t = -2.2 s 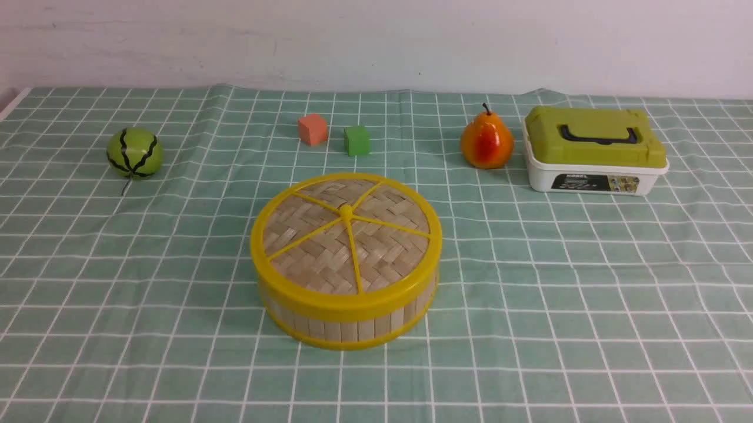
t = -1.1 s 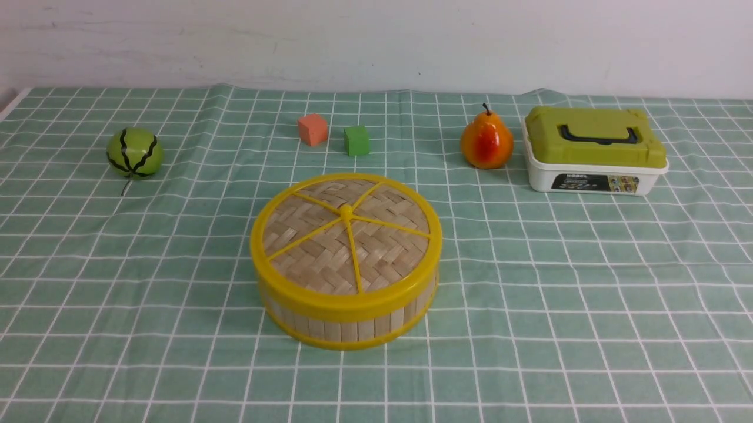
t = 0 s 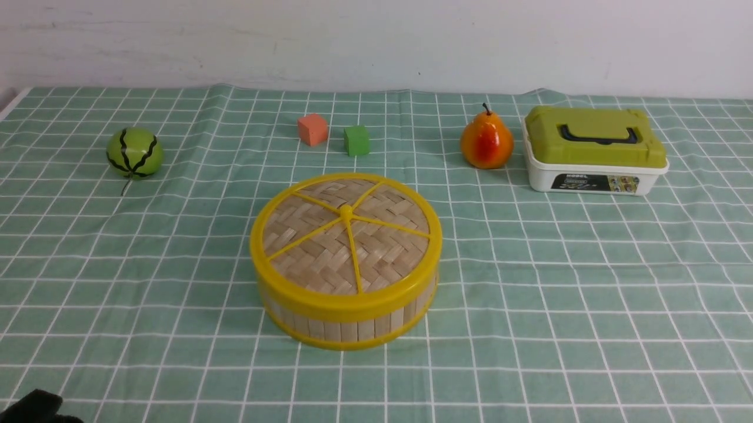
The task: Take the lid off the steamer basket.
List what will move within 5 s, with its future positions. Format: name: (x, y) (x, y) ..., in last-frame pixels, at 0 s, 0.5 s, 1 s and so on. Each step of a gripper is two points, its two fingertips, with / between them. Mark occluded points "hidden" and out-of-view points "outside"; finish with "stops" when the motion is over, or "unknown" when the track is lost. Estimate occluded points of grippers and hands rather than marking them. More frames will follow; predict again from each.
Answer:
woven steamer lid with yellow rim: (346, 242) (346, 242) (346, 242) (346, 242) (346, 242) (346, 242) (346, 242) (346, 242) (346, 242) (346, 242) (308, 129)
robot's left gripper: outside/(46, 405) outside (106, 278)/(106, 278) (237, 261)/(237, 261) (305, 204)/(305, 204) (325, 193)/(353, 194) (332, 208)/(361, 210) (334, 208)/(357, 209) (334, 208)/(356, 210) (341, 214)/(351, 215) (334, 127)/(346, 127)

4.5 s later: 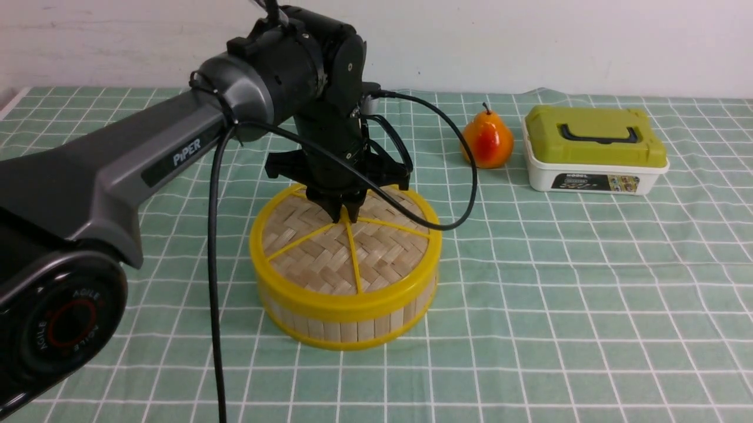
woven steamer lid with yellow rim: (346, 242) (308, 129) (201, 149) (100, 292) (141, 313) stops
robot's left gripper: (341, 214)/(351, 215) (334, 127)/(346, 127) (137, 57)/(152, 57) (91, 275)/(105, 273) (130, 286)/(145, 282) (88, 240)/(128, 232) (39, 215)/(39, 215) (85, 371)/(85, 371) (95, 414)/(95, 414) (70, 417)/(70, 417) outside

